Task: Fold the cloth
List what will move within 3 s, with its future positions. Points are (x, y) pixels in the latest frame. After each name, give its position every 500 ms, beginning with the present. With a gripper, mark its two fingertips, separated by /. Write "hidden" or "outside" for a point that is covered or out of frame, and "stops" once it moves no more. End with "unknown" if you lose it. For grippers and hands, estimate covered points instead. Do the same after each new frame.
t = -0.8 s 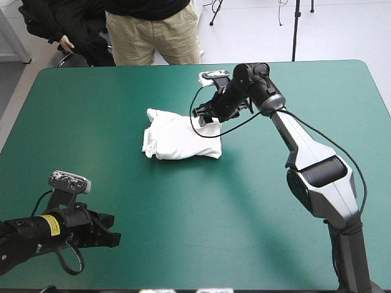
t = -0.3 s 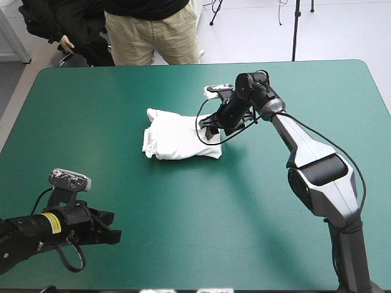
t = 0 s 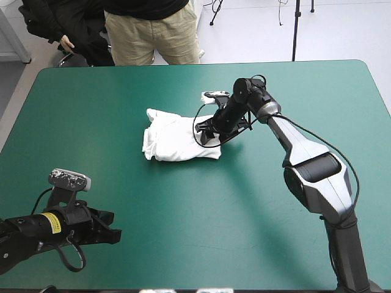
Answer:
white folded cloth: (181, 136) (181, 135) (184, 133) (257, 136) (329, 140) (344, 143) (346, 144)
left gripper: (120, 234)/(114, 217) (121, 234)/(115, 217) (123, 234)/(118, 219) (125, 232)/(120, 216) (126, 229)/(122, 213) (126, 229)/(123, 212) (126, 226)/(123, 206)
right gripper: (203, 144)/(216, 144) (208, 141)/(214, 141) (210, 135)/(215, 135) (284, 145)/(289, 145) (358, 155)/(362, 155) (368, 159)/(377, 158) (370, 141)/(381, 143)

